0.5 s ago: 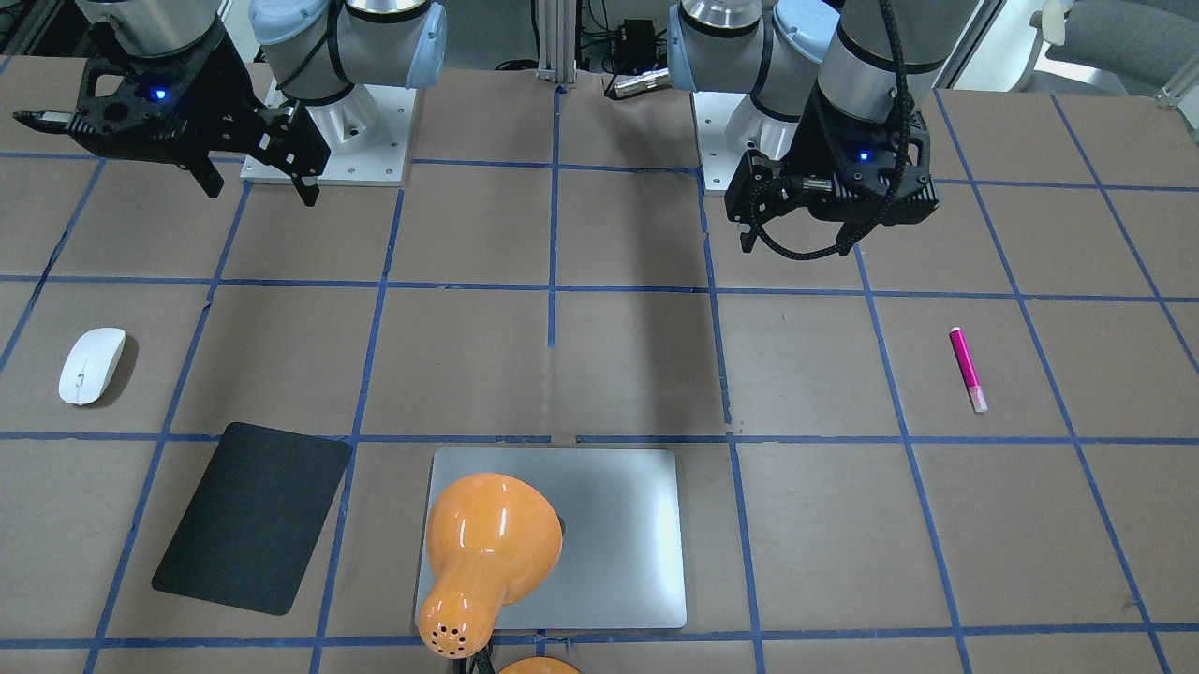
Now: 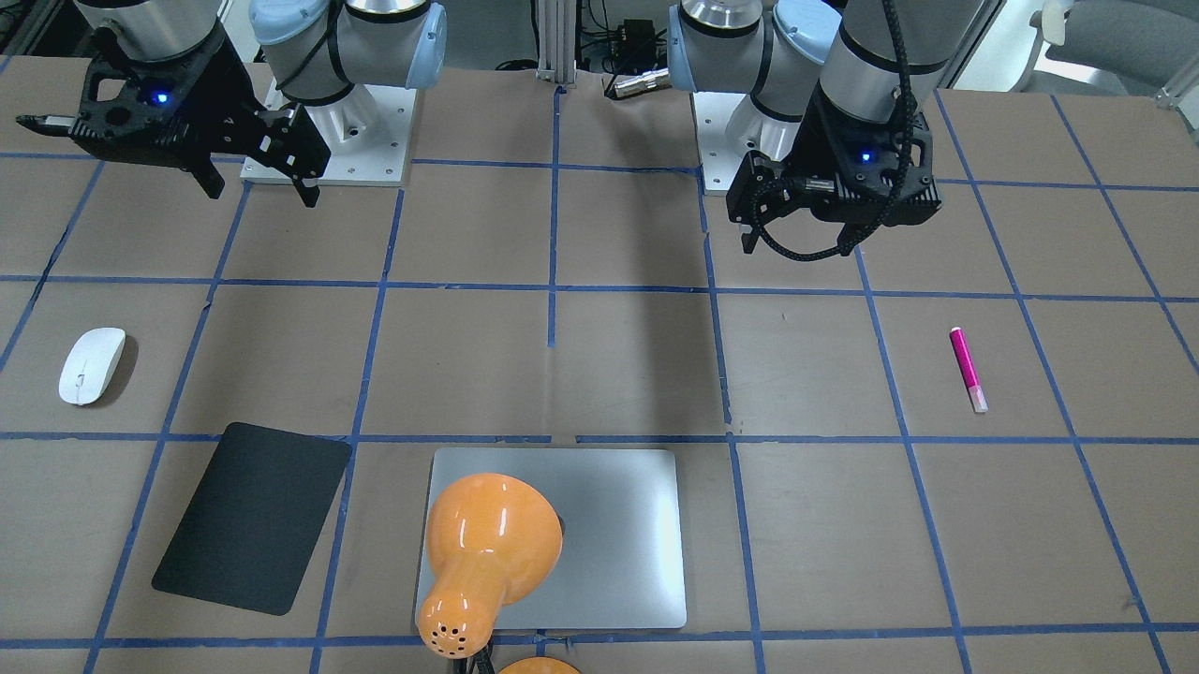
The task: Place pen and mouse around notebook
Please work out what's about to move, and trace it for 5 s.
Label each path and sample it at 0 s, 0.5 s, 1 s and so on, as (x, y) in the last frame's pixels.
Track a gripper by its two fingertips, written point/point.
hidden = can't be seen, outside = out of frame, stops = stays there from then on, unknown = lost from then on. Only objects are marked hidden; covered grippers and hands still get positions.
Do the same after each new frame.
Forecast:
white computer mouse: (92, 365) (92, 365) (92, 365) (92, 365) (92, 365) (92, 365) (92, 365) (92, 365) (89, 375) (85, 390) (98, 416)
pink pen: (967, 369) (967, 369) (967, 369) (967, 369) (967, 369) (967, 369) (967, 369) (972, 369) (918, 356) (835, 338) (745, 325)
robot's left gripper: (835, 252)/(748, 250) (840, 250)/(753, 248) (901, 260)/(817, 253) (991, 281)/(914, 268) (1017, 305)/(950, 296) (1002, 336)/(945, 335) (994, 364)/(944, 364) (977, 368)/(962, 369) (961, 357)/(950, 358) (884, 343)/(875, 347) (734, 318)/(728, 328)
robot's right gripper: (312, 205)/(224, 197) (242, 222)/(157, 205) (125, 259)/(42, 244) (71, 317)/outside (84, 366)/(15, 364) (112, 372)/(48, 369) (126, 364)/(63, 359) (128, 369)/(68, 364) (119, 371)/(77, 368) (96, 371)/(52, 367) (127, 421)/(80, 414)

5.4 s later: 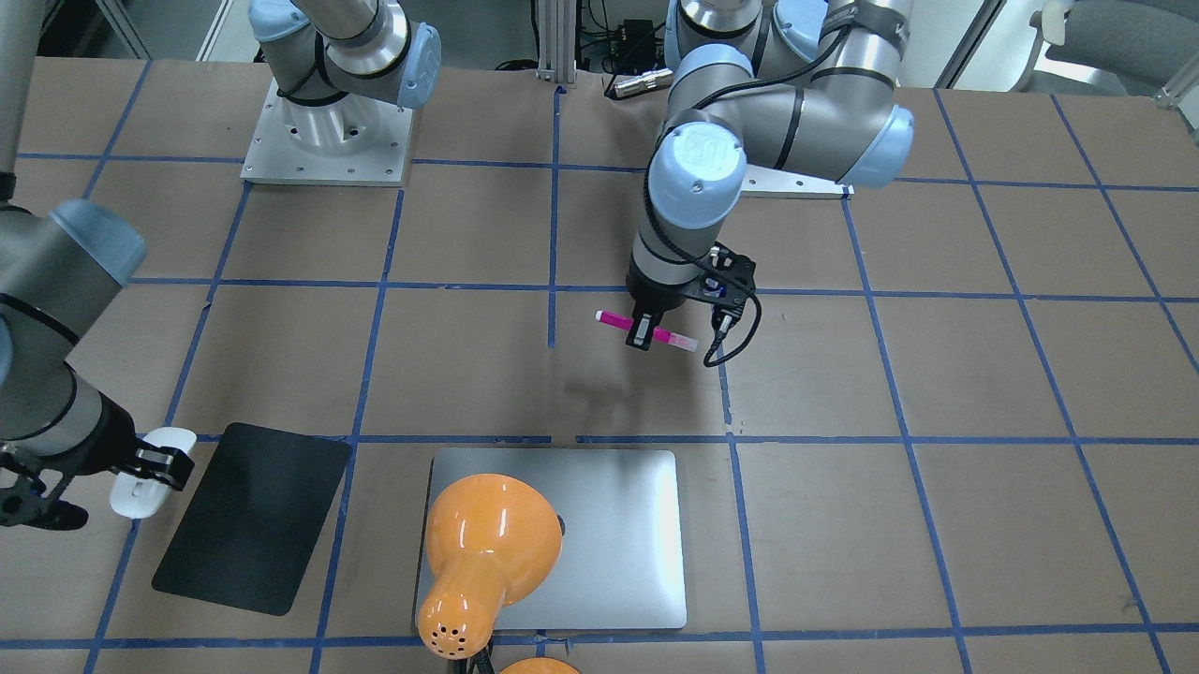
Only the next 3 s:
white computer mouse: (152, 472) (186, 493) (219, 515) (244, 530) stops
pink pen: (646, 330) (615, 351) (583, 372) (560, 388) stops
robot's left gripper: (634, 331)/(631, 342) (579, 353)/(577, 364) (560, 378)/(558, 391) (561, 368)/(549, 417) (621, 304)/(575, 357) (746, 251)/(669, 267) (788, 240)/(704, 241)
robot's right gripper: (189, 486)/(143, 476) (253, 536)/(209, 523) (267, 536)/(223, 523) (266, 528)/(198, 508) (246, 419)/(168, 399) (291, 295)/(205, 277) (291, 248)/(203, 229)

